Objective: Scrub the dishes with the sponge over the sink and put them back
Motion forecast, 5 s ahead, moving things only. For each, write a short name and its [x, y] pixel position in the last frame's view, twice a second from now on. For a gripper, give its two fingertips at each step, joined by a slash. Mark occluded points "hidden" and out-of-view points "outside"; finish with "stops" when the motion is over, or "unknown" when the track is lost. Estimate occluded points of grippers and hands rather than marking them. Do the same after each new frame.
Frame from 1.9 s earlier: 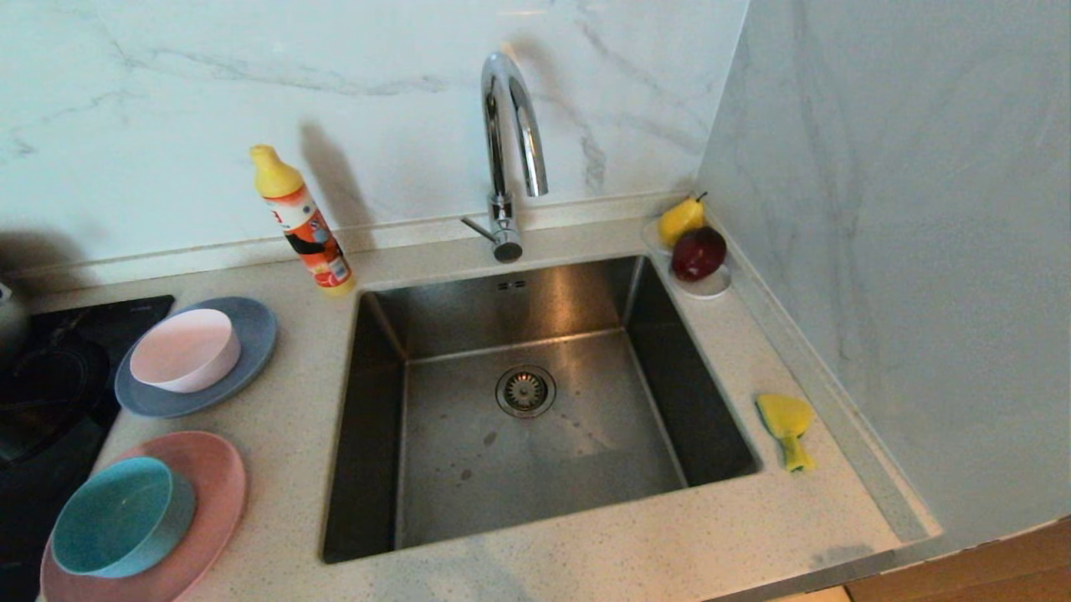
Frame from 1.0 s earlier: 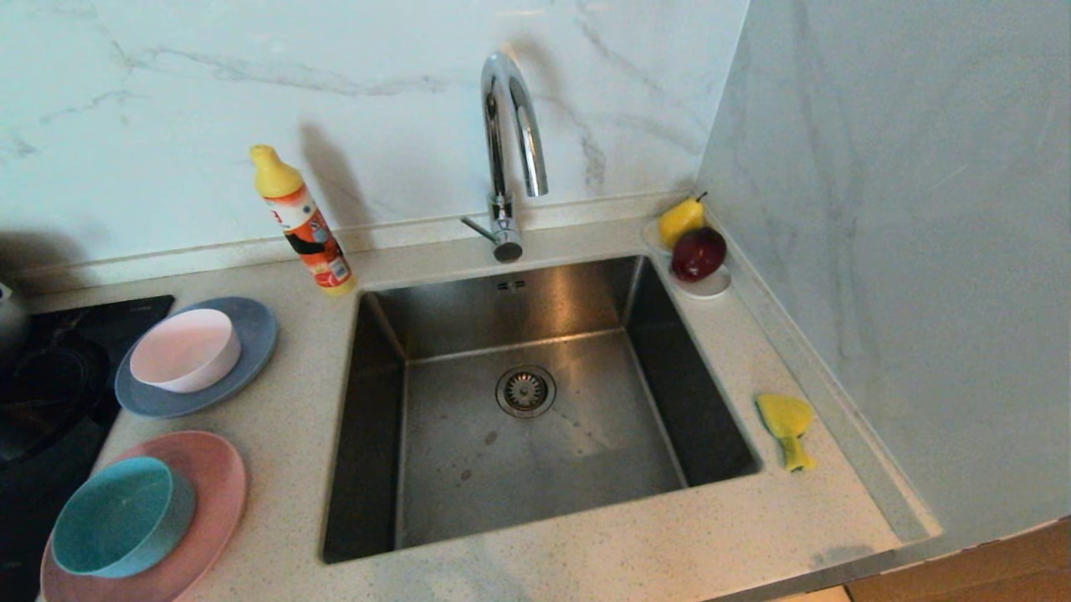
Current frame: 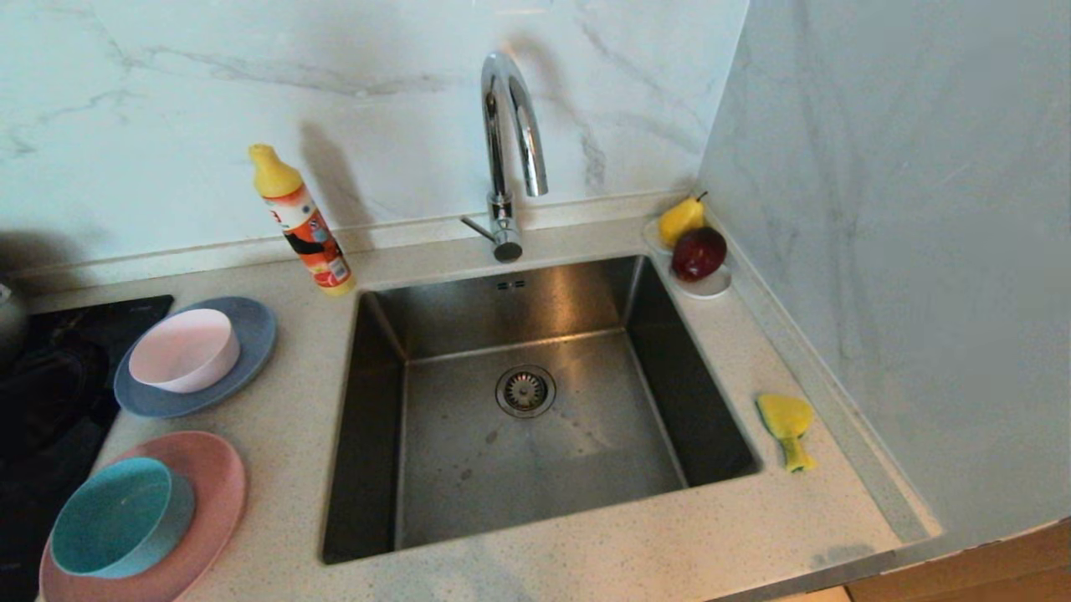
robot's left gripper: [59, 367]/[61, 366] [177, 312]/[179, 312] [193, 326]/[241, 319] [201, 330]/[276, 317] [206, 323]/[289, 304] [227, 315]/[307, 296] [242, 300]/[319, 281] [252, 284]/[326, 266] [262, 278]/[334, 263] [269, 273]/[340, 259] [273, 266]/[343, 253]

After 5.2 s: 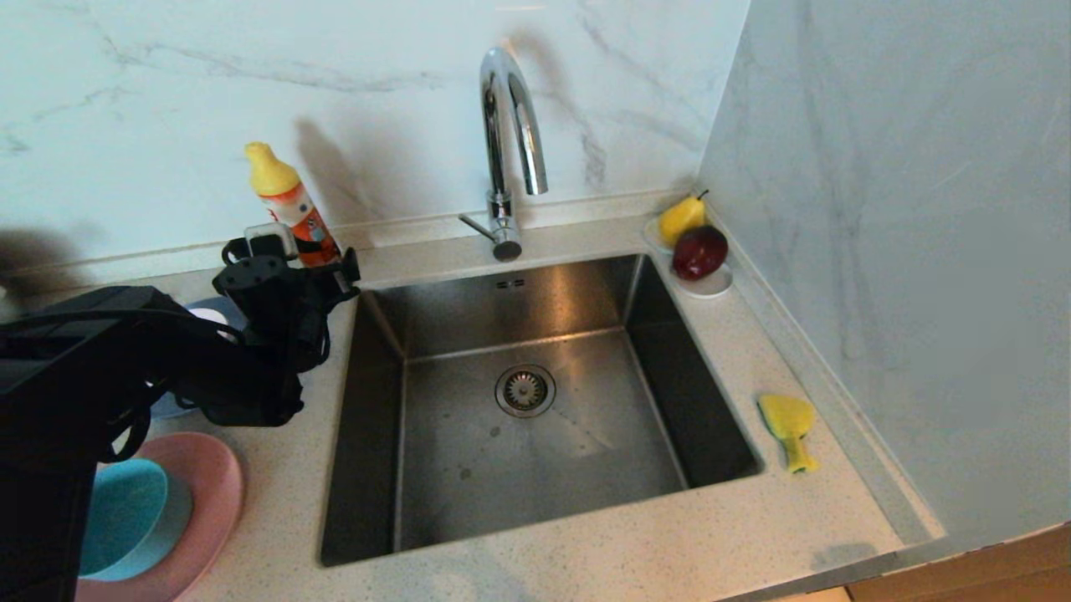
robot's left gripper: [274, 264]/[344, 251] [278, 257]/[347, 245] [280, 252]/[349, 239] [285, 250]/[348, 238] [304, 244]/[336, 238] [300, 246]/[332, 240] [283, 245]/[337, 234] [280, 236]/[343, 224] [284, 234]/[348, 221] [296, 235]/[337, 226] [301, 239]/[333, 232]

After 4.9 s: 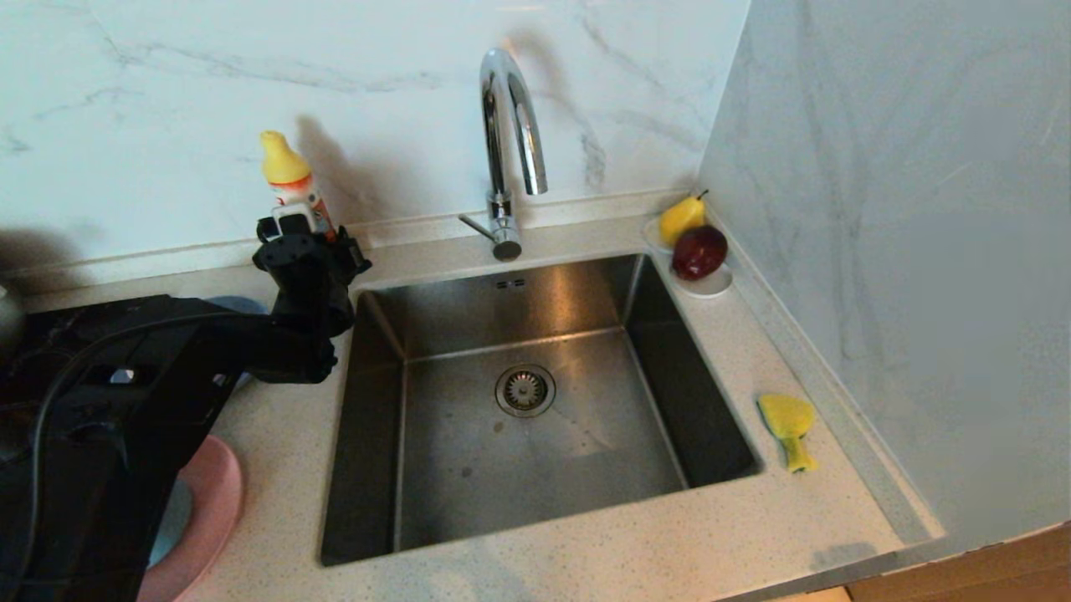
dish soap bottle with yellow cap: [311, 214] [305, 217] [268, 184] [200, 140] [134, 102] [85, 74] [55, 48] [156, 35] [257, 21] [381, 12] [529, 10]
robot's left gripper: [301, 238]/[334, 231] [292, 241]/[326, 234] [265, 217]/[301, 207] [208, 185]/[253, 175] [108, 147]/[168, 135] [39, 118]/[115, 113] [95, 101]/[171, 116] [198, 92]/[270, 122] outside/[349, 21] outside/[457, 12] outside/[575, 35]

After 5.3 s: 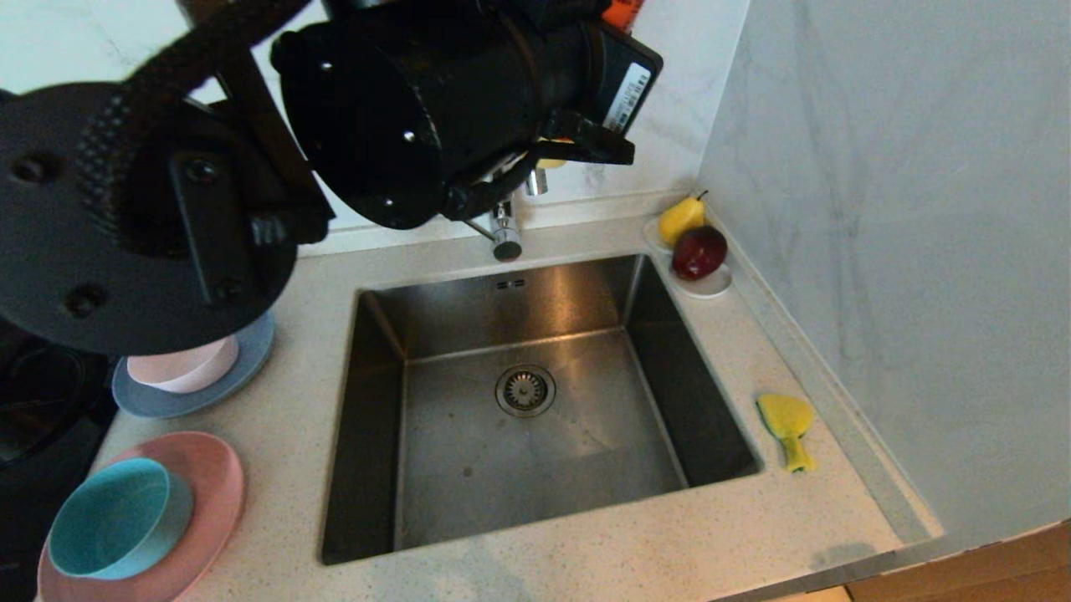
dish soap bottle with yellow cap: [607, 8] [694, 92] [724, 173] [741, 253] [754, 308] [751, 340] [740, 363] [729, 376] [720, 390] [711, 406] [704, 407]
robot's left gripper: [562, 14]/[627, 54] [627, 110]/[681, 152] [651, 205]/[694, 248] [658, 264]/[692, 307] [666, 303]/[692, 346] [673, 325]/[694, 367] [664, 345]/[681, 386] [658, 353]/[672, 393] [661, 368]/[672, 407] [653, 376]/[661, 414] [645, 372]/[651, 408]

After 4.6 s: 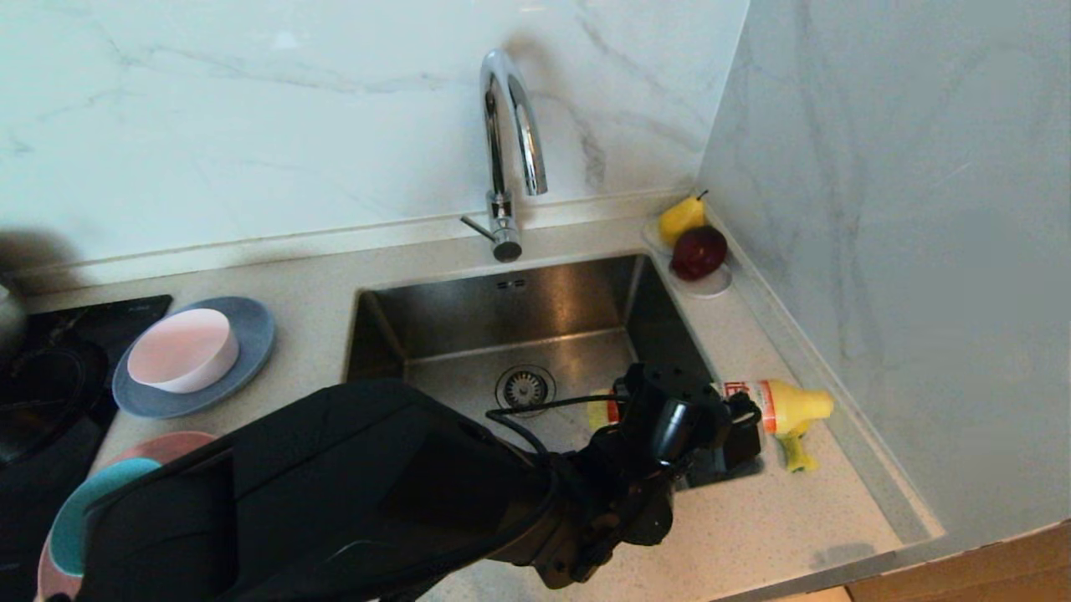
robot's left gripper: [649, 374]/[657, 411] [644, 372]/[650, 408] [644, 376]/[647, 411] [651, 375]/[651, 410] [642, 377]/[642, 411] [650, 366]/[650, 400] stops

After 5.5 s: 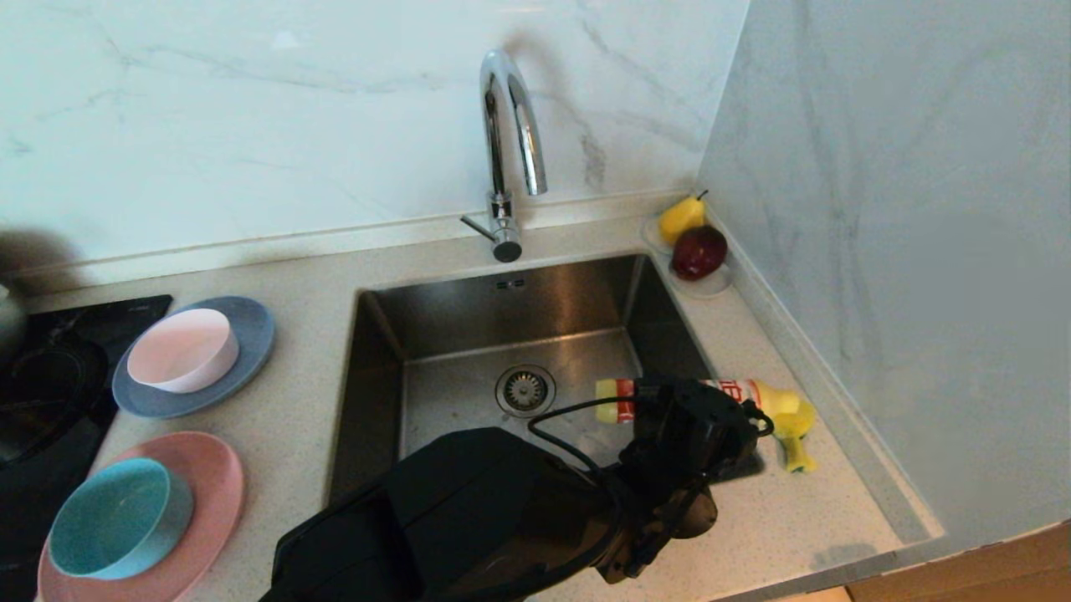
dish soap bottle with yellow cap: [696, 401] [697, 401] [697, 401] [698, 400] [703, 380] [709, 356] [721, 272] [732, 188] [689, 118] [564, 71] [438, 24]
robot's left gripper: [646, 365]/[645, 397] [645, 367]/[644, 399] [645, 365]/[644, 397] [647, 363]/[647, 395] [647, 352]/[650, 384] [646, 328]/[657, 360] [659, 278]/[682, 309] [660, 214]/[696, 241] [646, 135]/[696, 159] [597, 27]/[665, 44] outside

